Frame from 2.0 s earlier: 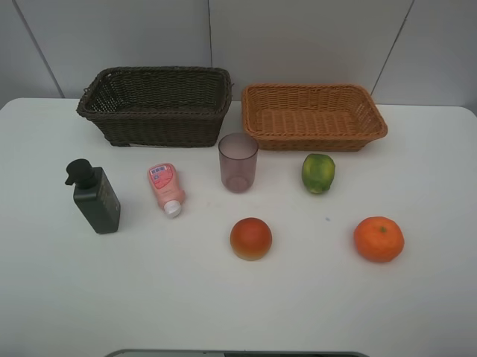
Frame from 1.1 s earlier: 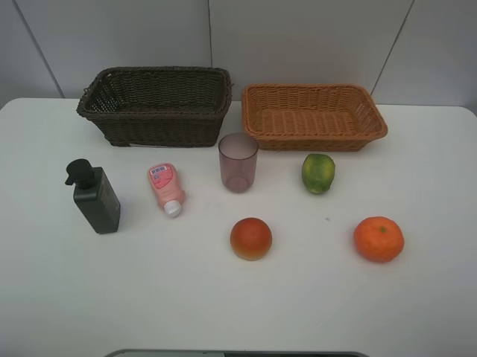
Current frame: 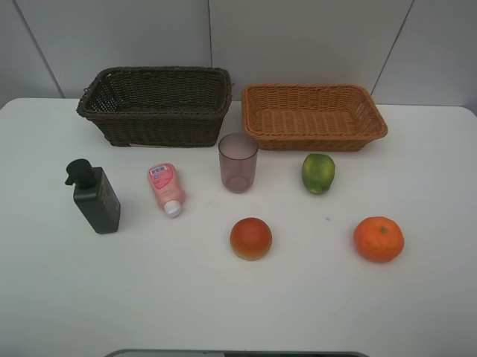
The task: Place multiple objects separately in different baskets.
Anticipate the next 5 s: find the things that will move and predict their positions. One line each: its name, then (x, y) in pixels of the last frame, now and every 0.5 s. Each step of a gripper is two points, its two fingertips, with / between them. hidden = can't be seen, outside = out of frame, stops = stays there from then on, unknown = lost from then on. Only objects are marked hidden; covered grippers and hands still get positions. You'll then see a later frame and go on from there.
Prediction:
right gripper: outside outside outside (314, 113)/(370, 112) (308, 136)/(363, 135) (302, 153)/(355, 152) (297, 162)/(349, 161) (292, 170)/(342, 169) (291, 179)/(336, 177) (297, 182)/(332, 180) (297, 182)/(332, 180)

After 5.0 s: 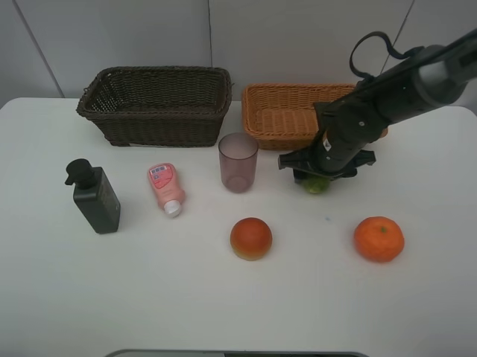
green fruit: (318, 173) (326, 165) (334, 130) (340, 96) (311, 101) (296, 108) (294, 110) stops
right gripper: (297, 182)/(332, 180) (306, 174)/(342, 172) (312, 140)/(350, 138) (317, 108)/(357, 105) (293, 111)/(326, 108) (279, 116)/(310, 113) (279, 111)/(315, 108) (282, 104)/(325, 101) (291, 109)/(342, 106) (334, 179)/(390, 174) (351, 224)/(410, 224)

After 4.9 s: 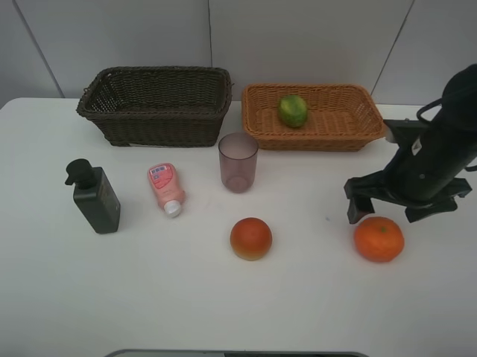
orange: (379, 239) (379, 239) (379, 239) (379, 237) (380, 234) (369, 203) (352, 154) (336, 111) (332, 110) (325, 116) hidden
right gripper: (352, 222)/(411, 222) (349, 234)/(407, 236) (349, 241)/(405, 243) (352, 239)/(405, 241) (352, 235)/(406, 237) (343, 205)/(394, 205) (328, 157)/(374, 154) (314, 114)/(355, 110) (313, 112)/(352, 109) (310, 114)/(348, 112) (297, 152)/(324, 142)

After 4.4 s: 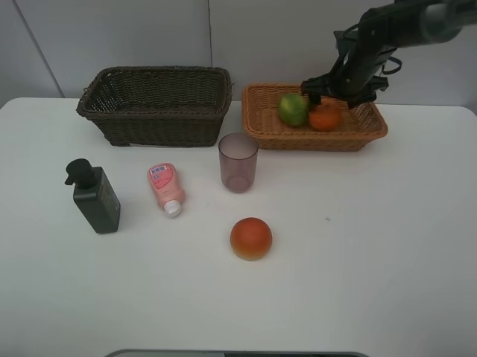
right gripper: (312, 109)/(350, 109) (298, 148)/(327, 138) (285, 186)/(304, 168) (272, 225)/(281, 198) (265, 252)/(269, 221) (251, 258)/(256, 223) (252, 264)/(256, 225) (254, 267)/(257, 226) (253, 263)/(257, 227) (253, 260)/(256, 228) (252, 256)/(256, 225)

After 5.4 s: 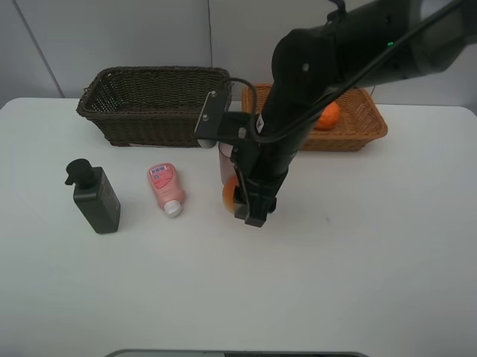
round golden-brown bun: (244, 195) (298, 131) (342, 86) (349, 98) (351, 105) (351, 110) (352, 115) stops
right gripper: (241, 218)/(251, 187) (285, 145)/(313, 128) (321, 91)/(361, 86) (331, 99)/(368, 99) (332, 97)/(373, 97) (331, 91)/(379, 91) (330, 85)/(385, 85) outside outside outside outside

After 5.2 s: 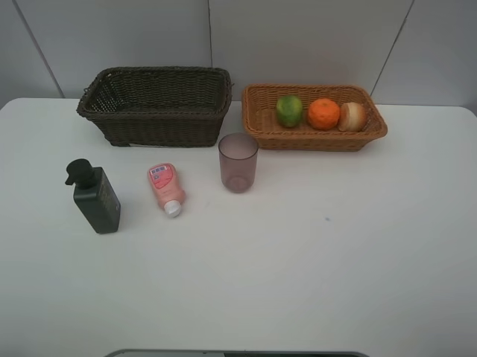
left gripper: outside outside outside outside outside outside outside outside (37, 164)/(98, 163) (43, 173)/(104, 171) (56, 186)/(114, 183)

